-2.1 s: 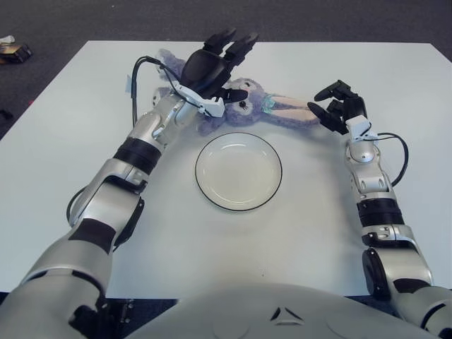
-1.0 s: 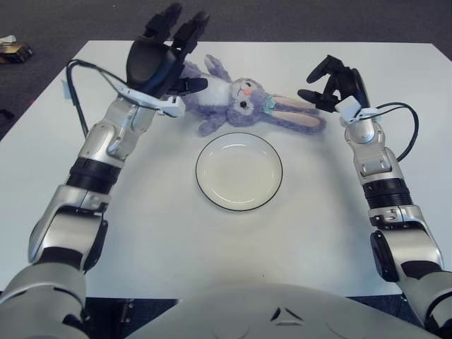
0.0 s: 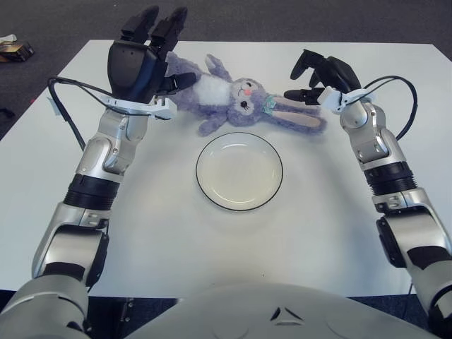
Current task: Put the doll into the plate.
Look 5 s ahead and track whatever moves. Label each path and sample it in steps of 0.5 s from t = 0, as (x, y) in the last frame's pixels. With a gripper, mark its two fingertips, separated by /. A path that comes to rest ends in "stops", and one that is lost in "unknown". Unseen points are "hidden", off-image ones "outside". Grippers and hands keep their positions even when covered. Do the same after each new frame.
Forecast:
left gripper: (195, 78)/(184, 8) (188, 81)/(174, 19) (182, 87)/(168, 32) (185, 88)/(170, 35) (188, 89)/(172, 39) (191, 91)/(175, 42) (193, 93)/(177, 44) (195, 94)/(179, 45) stops
right gripper: (285, 95)/(292, 78) (278, 97)/(278, 59) (270, 96)/(271, 54) (262, 96)/(264, 56) (254, 97)/(258, 57) (249, 97)/(254, 59) (244, 97)/(250, 64) (236, 100)/(242, 68) (228, 104)/(232, 73) (224, 109)/(227, 76) (221, 111)/(225, 78)

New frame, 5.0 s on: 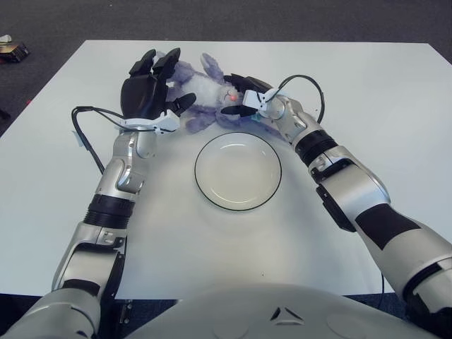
purple plush bunny: (215, 96) (217, 96) (218, 95) (221, 93) (230, 91) (233, 91) (239, 91) (243, 88) (246, 84) (251, 79) (255, 73)
left gripper: (195, 95)/(179, 49) (196, 96)/(180, 47) (197, 95)/(182, 46) (196, 95)/(181, 44) (196, 94)/(180, 43) (196, 95)/(181, 43) (195, 95)/(180, 45) (178, 89)/(160, 41) (158, 81)/(138, 37) (145, 76)/(127, 35) (143, 74)/(128, 39)
right gripper: (221, 111)/(225, 78) (222, 115)/(227, 82) (224, 118)/(230, 85) (227, 117)/(237, 85) (238, 115)/(247, 85) (243, 114)/(250, 85) (250, 113)/(256, 84) (256, 111)/(261, 79) (262, 107)/(266, 73) (267, 103)/(270, 68) (273, 100)/(276, 63)

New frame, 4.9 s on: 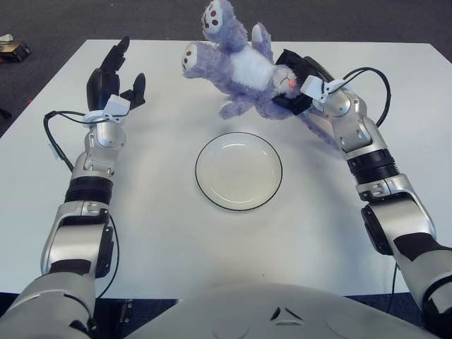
purple plush bunny: (255, 73) (257, 73) (254, 83) (256, 102) (256, 115) (257, 127) (257, 136) (257, 144) (255, 149) (254, 152) (249, 153)
left gripper: (142, 73)/(128, 37) (145, 77)/(131, 45) (157, 82)/(147, 47) (170, 83)/(165, 47) (177, 85)/(173, 46) (184, 86)/(181, 46) (188, 87)/(186, 47) (192, 89)/(192, 48) (196, 89)/(197, 48) (198, 89)/(200, 48) (199, 89)/(202, 48)
right gripper: (273, 100)/(275, 64) (275, 101)/(277, 63) (276, 112)/(273, 73) (281, 124)/(275, 82) (282, 131)/(274, 90) (283, 137)/(274, 98) (283, 142)/(272, 104) (284, 147)/(270, 110) (282, 151)/(267, 114) (281, 153)/(264, 117) (279, 157)/(259, 118)

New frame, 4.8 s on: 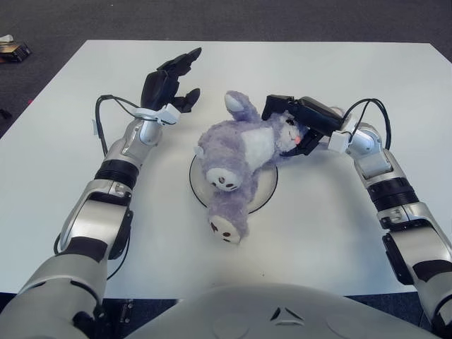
purple plush bunny: (253, 153) (243, 153) (239, 157) stops
left gripper: (198, 89)/(201, 48) (201, 88)/(203, 47) (201, 88)/(203, 46) (202, 88)/(204, 46) (202, 87)/(204, 46) (203, 87)/(204, 46) (203, 86)/(205, 45) (204, 87)/(205, 47) (203, 90)/(204, 52) (200, 94)/(200, 56) (198, 97)/(196, 61)
right gripper: (280, 155)/(263, 119) (277, 160)/(252, 118) (277, 160)/(246, 115) (278, 154)/(246, 107) (280, 152)/(251, 96) (287, 148)/(259, 88) (292, 121)/(280, 56) (301, 97)/(303, 31) (315, 74)/(329, 18) (328, 69)/(342, 23) (340, 69)/(352, 34)

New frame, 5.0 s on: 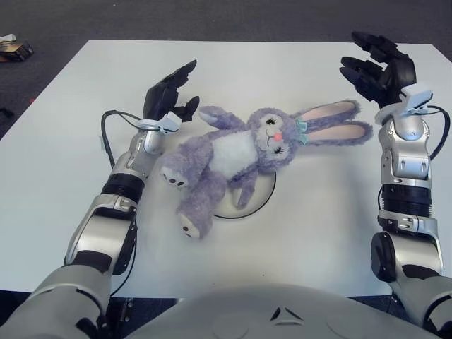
left gripper: (198, 97)/(196, 61) (195, 97)/(191, 61) (195, 97)/(192, 62) (194, 96)/(195, 71) (196, 95)/(200, 84) (195, 97)/(199, 93) stops
right gripper: (340, 69)/(352, 34) (339, 95)/(348, 68) (336, 106)/(345, 81) (329, 118)/(338, 100) (322, 118)/(328, 109) (321, 113)/(325, 107) (319, 108)/(321, 103) (316, 102)/(316, 99) (309, 97)/(310, 94) (302, 94)/(304, 90) (297, 90)/(299, 87)

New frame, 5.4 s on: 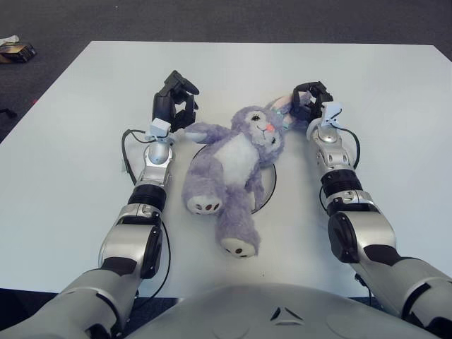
right gripper: (295, 90)/(297, 88) (292, 86)/(294, 85) (289, 82)/(291, 82) (285, 78)/(288, 80) (297, 56)/(297, 49) (309, 49)/(311, 35) (324, 56)/(327, 40) (340, 72)/(344, 57) (347, 87)/(348, 83) (340, 99)/(342, 97) (340, 100)/(342, 97)

